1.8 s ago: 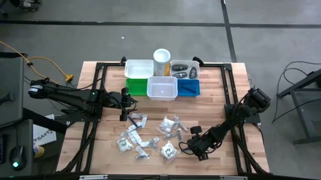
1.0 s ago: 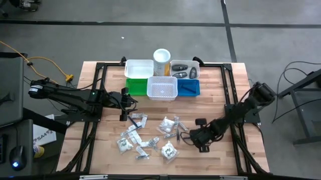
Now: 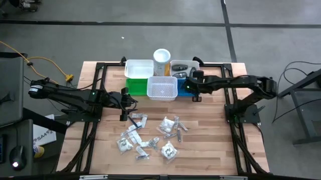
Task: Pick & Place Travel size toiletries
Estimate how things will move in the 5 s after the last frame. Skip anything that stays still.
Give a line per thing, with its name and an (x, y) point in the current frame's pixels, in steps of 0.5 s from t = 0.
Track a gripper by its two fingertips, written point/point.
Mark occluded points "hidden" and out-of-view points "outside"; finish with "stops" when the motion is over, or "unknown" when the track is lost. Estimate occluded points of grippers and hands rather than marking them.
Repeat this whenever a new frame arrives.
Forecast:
dark blue slim tube: (132, 122) (132, 122) (132, 122) (132, 122) hidden hidden hidden hidden (169, 114) (169, 113) (169, 110)
robot's left gripper: (138, 102)/(138, 109) (138, 102)/(138, 109) (136, 110)/(134, 117) (134, 118)/(131, 124) (133, 119)/(130, 123) (131, 121)/(131, 121) (138, 118)/(137, 119) (157, 112)/(157, 112) (164, 109)/(163, 110) stops
robot's right gripper: (194, 86)/(194, 86) (191, 88)/(192, 84) (196, 100)/(197, 95) (195, 106)/(195, 100) (195, 107)/(195, 101) (195, 107)/(195, 102) (184, 114)/(184, 108) (173, 116)/(174, 111) (168, 111)/(169, 106) (166, 113)/(167, 108) (166, 110)/(166, 109)

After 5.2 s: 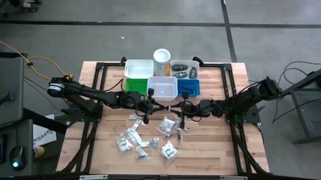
dark blue slim tube: (169, 109) (183, 88) hidden hidden hidden hidden (187, 92) stops
robot's left gripper: (164, 107)/(164, 109) (156, 94)/(157, 102) (149, 93)/(150, 101) (147, 95)/(148, 102) (147, 95)/(148, 102) (146, 95)/(147, 102) (144, 94)/(145, 101) (140, 93)/(141, 100) (137, 94)/(138, 101) stops
robot's right gripper: (166, 109)/(166, 108) (179, 87)/(179, 87) (188, 80)/(188, 80) (185, 83)/(186, 82) (183, 84)/(187, 83) (182, 85)/(186, 82) (180, 92)/(183, 89) (180, 110)/(181, 104) (177, 125)/(178, 119) (174, 133)/(176, 128) (179, 127)/(182, 122)

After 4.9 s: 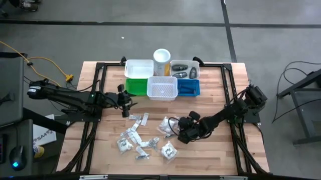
robot's left gripper: (137, 96)/(138, 103) (137, 96)/(138, 103) (136, 96)/(138, 103) (136, 97)/(138, 103) (137, 98)/(138, 105) (137, 98)/(138, 105) (143, 97)/(144, 104) (143, 92)/(145, 98) (146, 86)/(147, 93) (147, 85)/(148, 92) (151, 85)/(152, 92)
robot's right gripper: (179, 127)/(181, 122) (180, 125)/(182, 121) (181, 124)/(183, 122) (182, 124)/(183, 123) (184, 123)/(185, 121) (186, 121)/(187, 120) (173, 107)/(173, 105) (162, 92)/(162, 91) (153, 88)/(153, 86) (149, 87)/(149, 86) (149, 87)/(149, 85)

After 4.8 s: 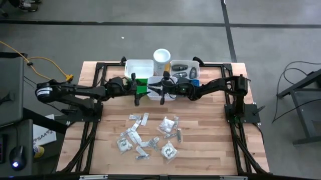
robot's left gripper: (150, 85)/(151, 92) (150, 82)/(151, 89) (145, 78)/(147, 84) (149, 82)/(151, 89) (151, 86)/(151, 94) (152, 86)/(152, 94) (154, 88)/(153, 94) (154, 90)/(154, 92) (150, 77)/(150, 78) (139, 67)/(140, 68) (138, 68)/(139, 70)
robot's right gripper: (149, 87)/(149, 85) (150, 83)/(150, 81) (158, 82)/(158, 81) (152, 84)/(152, 83) (150, 87)/(150, 86) (150, 90)/(150, 88) (149, 89)/(149, 87) (149, 89)/(149, 85) (155, 85)/(158, 75) (162, 85)/(166, 75) (163, 86)/(167, 77)

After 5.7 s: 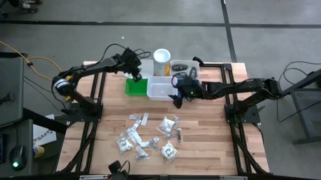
small wrapped gray tube: (179, 135) (179, 135) (179, 135) hidden hidden hidden hidden hidden hidden (185, 109) (176, 105)
robot's left gripper: (139, 69)/(140, 71) (139, 78)/(140, 80) (136, 82)/(137, 85) (137, 84)/(137, 87) (137, 84)/(137, 87) (137, 84)/(137, 87) (137, 84)/(137, 87) (137, 84)/(137, 87) (137, 85)/(138, 88) (148, 91)/(147, 94) (154, 90)/(152, 98)
robot's right gripper: (169, 95)/(173, 87) (172, 110)/(177, 103) (175, 124)/(181, 118) (175, 133)/(182, 129) (174, 135)/(183, 132) (175, 138)/(185, 136) (177, 138)/(185, 136) (181, 139)/(183, 138) (187, 133)/(188, 132) (186, 114)/(187, 113) (179, 102)/(180, 101)

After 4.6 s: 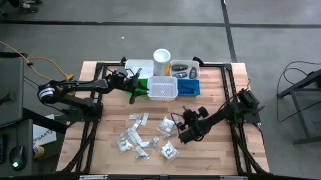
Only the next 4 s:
small wrapped gray tube: (185, 109) (173, 104) (161, 98) (153, 95) (152, 95) (151, 88) hidden hidden hidden
robot's left gripper: (149, 90)/(149, 94) (154, 90)/(153, 98) (156, 92)/(155, 100) (157, 91)/(156, 100) (156, 96)/(156, 97) (156, 94)/(156, 95) (146, 71)/(146, 73) (142, 67)/(143, 69) (142, 66)/(144, 69)
robot's right gripper: (187, 111)/(188, 110) (174, 101)/(175, 100) (161, 99)/(161, 97) (152, 98)/(153, 96) (152, 97)/(153, 96) (154, 99)/(156, 91) (161, 95)/(166, 85) stops

